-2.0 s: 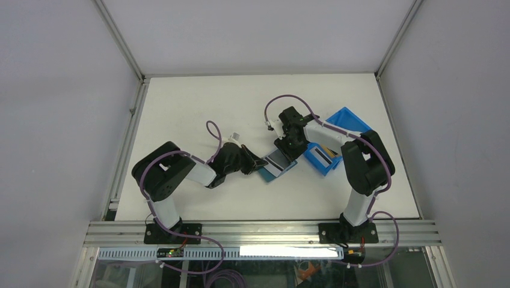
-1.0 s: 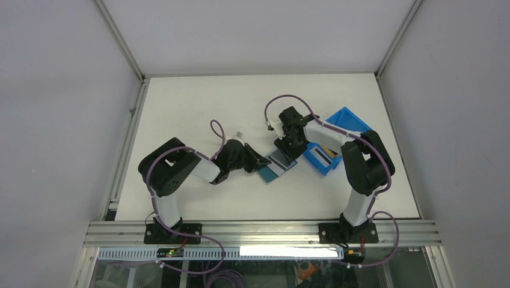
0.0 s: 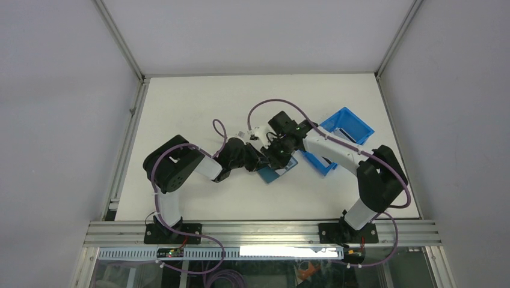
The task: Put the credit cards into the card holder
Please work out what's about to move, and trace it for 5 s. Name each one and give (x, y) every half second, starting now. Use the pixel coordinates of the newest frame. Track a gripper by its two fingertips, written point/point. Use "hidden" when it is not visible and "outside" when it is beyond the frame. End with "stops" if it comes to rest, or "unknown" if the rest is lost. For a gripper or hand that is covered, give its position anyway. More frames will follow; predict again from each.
silver card with black stripe: (278, 165) (277, 165) (277, 165) (277, 164) (275, 161) (271, 159) stops
robot's left gripper: (271, 162)/(272, 161) (272, 162)/(273, 161) (272, 162)/(273, 161) (272, 162)/(273, 160) (272, 162)/(273, 160) (268, 163)/(270, 158) (263, 164)/(266, 159) (259, 165)/(262, 161) (262, 168)/(264, 165) (259, 165)/(261, 162) (262, 164)/(262, 163)
robot's right gripper: (273, 169)/(273, 169) (271, 168)/(271, 168) (270, 172)/(270, 172) (274, 166)/(274, 166) (275, 164)/(275, 164) (276, 161)/(276, 161) (271, 166)/(271, 166) (269, 167)/(269, 167) (269, 167)/(269, 167) (271, 162)/(271, 162) (279, 153)/(279, 153)

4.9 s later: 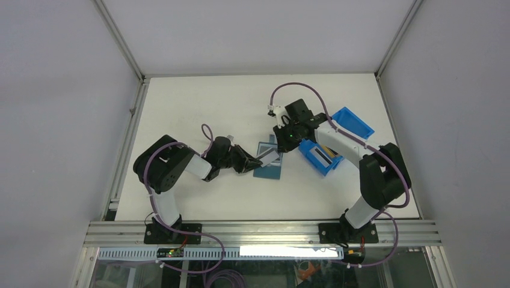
robot's right gripper: (278, 151)/(278, 151) (277, 153)/(277, 153) (279, 155)/(280, 155) (278, 159)/(278, 159) (276, 164)/(276, 163) (269, 161)/(270, 160) (267, 164)/(267, 162) (266, 165)/(267, 163) (261, 170)/(261, 169) (261, 167)/(261, 165) (261, 166)/(263, 160)

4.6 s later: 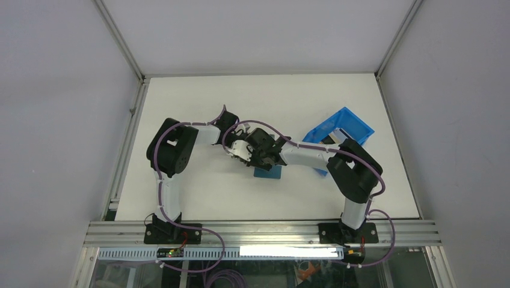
robot's left gripper: (260, 163)/(263, 160) (261, 160)/(264, 157) (261, 160)/(264, 157) (261, 161)/(264, 157) (255, 155)/(260, 151) (241, 163)/(245, 160) (245, 178)/(248, 175) (221, 163)/(236, 152) (247, 159)/(251, 154) (257, 167)/(259, 166) (260, 170)/(261, 169)
robot's right gripper: (261, 166)/(261, 163) (261, 166)/(263, 160) (269, 164)/(270, 163) (273, 160)/(273, 158) (276, 156)/(279, 149) (274, 149)/(280, 143) (278, 160)/(283, 156) (273, 166)/(279, 163) (277, 161)/(285, 157) (276, 160)/(282, 157) (276, 162)/(281, 160)

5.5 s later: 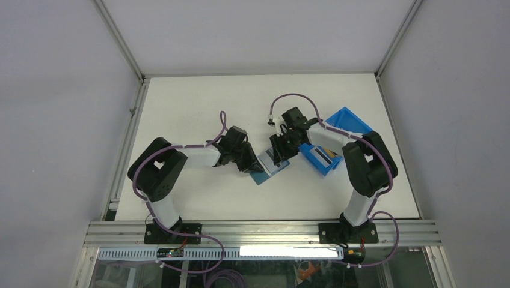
robot's left gripper: (262, 170)/(263, 170) (263, 171)/(264, 170) (263, 170)/(265, 170) (263, 171)/(264, 169) (257, 171)/(261, 167) (253, 169)/(257, 164) (250, 170)/(253, 167) (250, 173)/(254, 170) (248, 176)/(251, 175) (243, 175)/(246, 173) (226, 155)/(237, 152)
robot's right gripper: (274, 163)/(279, 161) (270, 162)/(274, 160) (267, 161)/(271, 161) (267, 161)/(270, 161) (265, 161)/(268, 161) (266, 163)/(267, 162) (267, 165)/(268, 165) (270, 166)/(272, 164) (275, 165)/(278, 163) (273, 165)/(278, 162) (280, 152)/(284, 149)

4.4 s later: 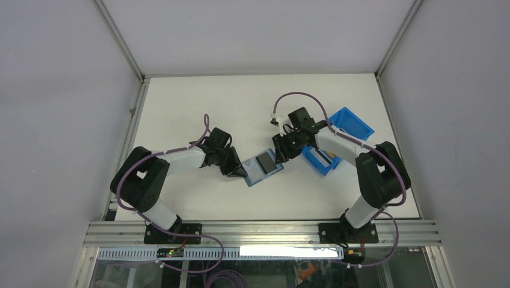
robot's left gripper: (244, 175)/(246, 174) (234, 167)/(239, 166) (210, 150)/(227, 144) (243, 162)/(252, 155) (262, 168)/(271, 162) (284, 163)/(290, 159) (297, 164)/(302, 160) (299, 167)/(303, 164) stops
robot's right gripper: (276, 162)/(281, 159) (273, 166)/(277, 163) (313, 131)/(318, 129) (323, 146)/(329, 144) (320, 150)/(327, 147) (318, 154)/(325, 151) (316, 157)/(321, 154) (312, 157)/(317, 155) (312, 156)/(315, 155) (310, 157)/(312, 156) (310, 159)/(313, 157)

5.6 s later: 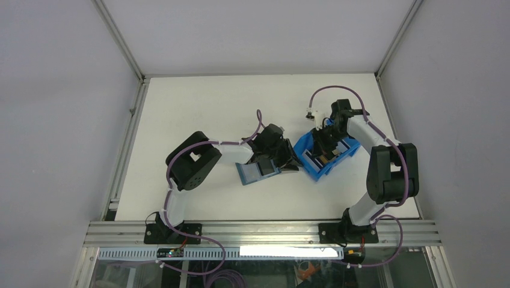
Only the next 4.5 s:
silver card with black stripe: (314, 160) (314, 158) (317, 151) (319, 146) (319, 147) (319, 148) (320, 145) (320, 143) stops
robot's left gripper: (298, 169)/(303, 166) (295, 169)/(303, 164) (295, 156)/(304, 152) (301, 148)/(308, 146) (307, 148)/(314, 146) (319, 142)/(319, 142) (318, 141)/(318, 141) (321, 135)/(321, 135) stops
robot's right gripper: (312, 157)/(312, 157) (317, 153)/(317, 153) (320, 147)/(320, 147) (324, 140)/(324, 140) (323, 141)/(323, 141) (323, 142)/(323, 142) (322, 144)/(326, 141) (321, 150)/(323, 148) stops

